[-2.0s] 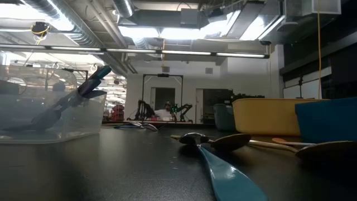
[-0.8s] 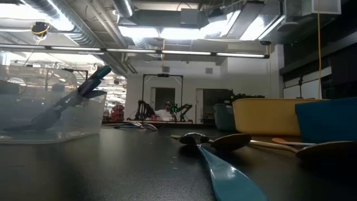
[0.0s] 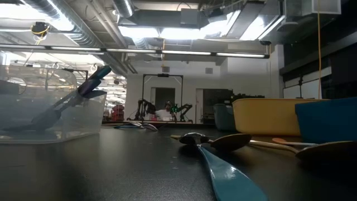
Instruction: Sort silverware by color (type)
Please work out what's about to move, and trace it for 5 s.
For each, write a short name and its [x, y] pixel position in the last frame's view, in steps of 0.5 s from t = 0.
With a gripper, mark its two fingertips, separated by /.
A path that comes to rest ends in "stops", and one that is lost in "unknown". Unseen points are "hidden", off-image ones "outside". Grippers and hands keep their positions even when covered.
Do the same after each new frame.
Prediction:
dark metal spoon: hidden hidden hidden hidden hidden hidden hidden [222, 13] [235, 27] [246, 48] [240, 82]
robot's right gripper: outside outside outside outside outside outside [241, 3]/[241, 3] [258, 2]/[258, 2] [274, 8]/[274, 8] [265, 35]/[265, 35] [256, 76]/[256, 76]

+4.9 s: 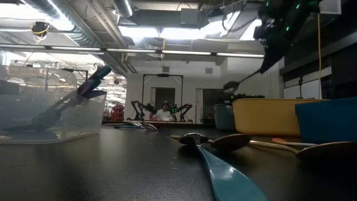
robot's right gripper: [258, 70]/[258, 70] [254, 95]/[254, 95] [251, 104]/[251, 104] [255, 105]/[255, 105] [255, 105]/[256, 105] [255, 105]/[255, 105] [257, 99]/[258, 98] [245, 73]/[244, 73] [240, 47]/[239, 50] [254, 26]/[252, 32] [265, 6]/[265, 15]

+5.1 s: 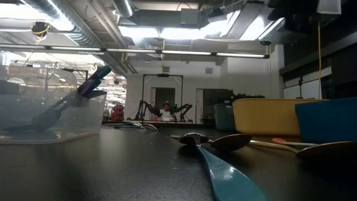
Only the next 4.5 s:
orange spoon with white handle: [296, 143] [296, 143] [296, 143] [296, 143] [296, 143] [296, 143] [295, 143] [293, 143] [288, 145] [286, 146]
robot's right gripper: [269, 6]/[269, 15] [299, 57]/[301, 64] [293, 104]/[296, 109] [308, 131]/[311, 134] [283, 85]/[286, 89] [298, 124]/[300, 124] [299, 134]/[302, 133] [303, 148]/[305, 146] [320, 155]/[319, 153] [323, 157]/[316, 154]

